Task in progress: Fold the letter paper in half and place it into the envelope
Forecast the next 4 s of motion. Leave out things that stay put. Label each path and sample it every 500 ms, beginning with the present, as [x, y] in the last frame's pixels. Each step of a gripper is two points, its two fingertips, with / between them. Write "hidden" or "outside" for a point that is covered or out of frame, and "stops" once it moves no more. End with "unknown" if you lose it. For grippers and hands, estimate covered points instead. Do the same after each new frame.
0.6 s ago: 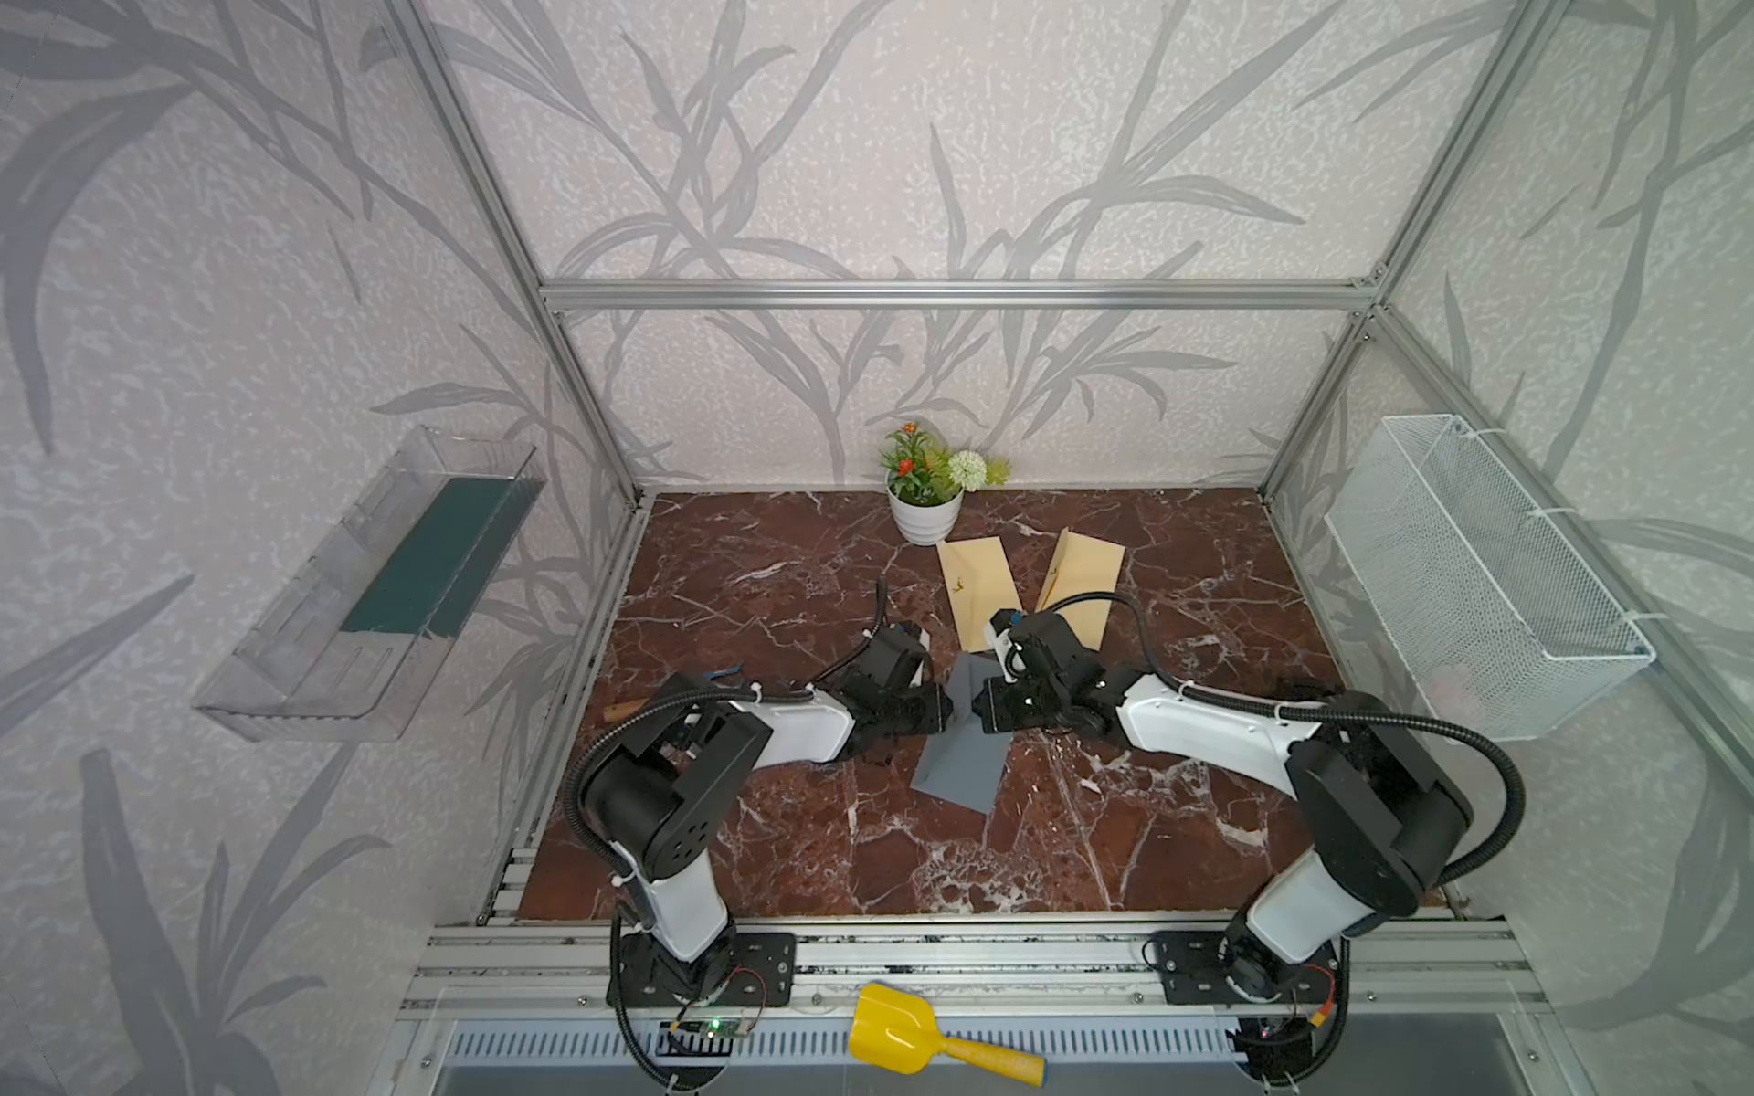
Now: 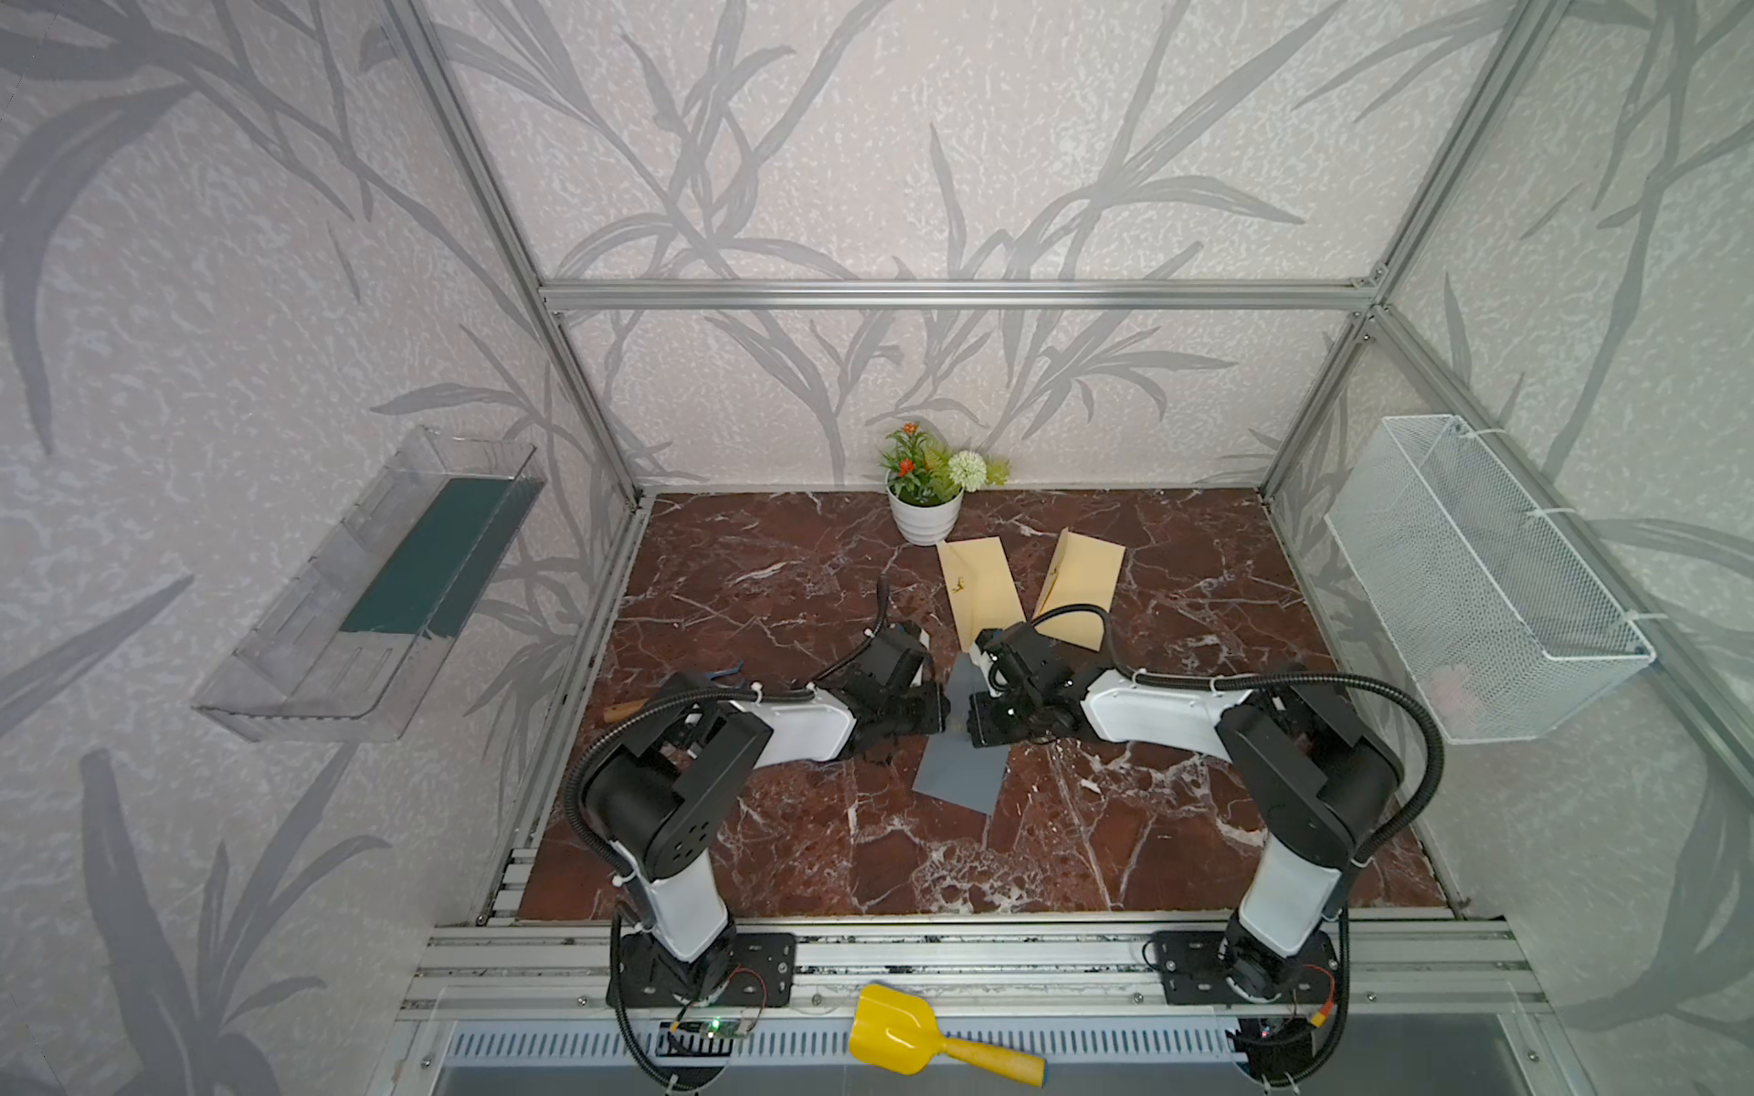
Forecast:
grey envelope: [968, 734] [936, 725] [895, 706] [870, 684] [877, 681] stops
robot's left gripper: [934, 713]/[946, 712] [887, 717]/[913, 715] [775, 704]/[815, 691] [763, 705]/[803, 692] [748, 701]/[792, 688] [688, 653]/[752, 636] [650, 678]/[721, 660] [698, 641]/[761, 634] [703, 637]/[766, 633]
robot's right gripper: [968, 726]/[970, 726] [957, 726]/[958, 726] [896, 697]/[897, 697] [871, 673]/[873, 673] [867, 675]/[891, 668] [984, 611]/[1043, 591] [1126, 652]/[1195, 646] stops

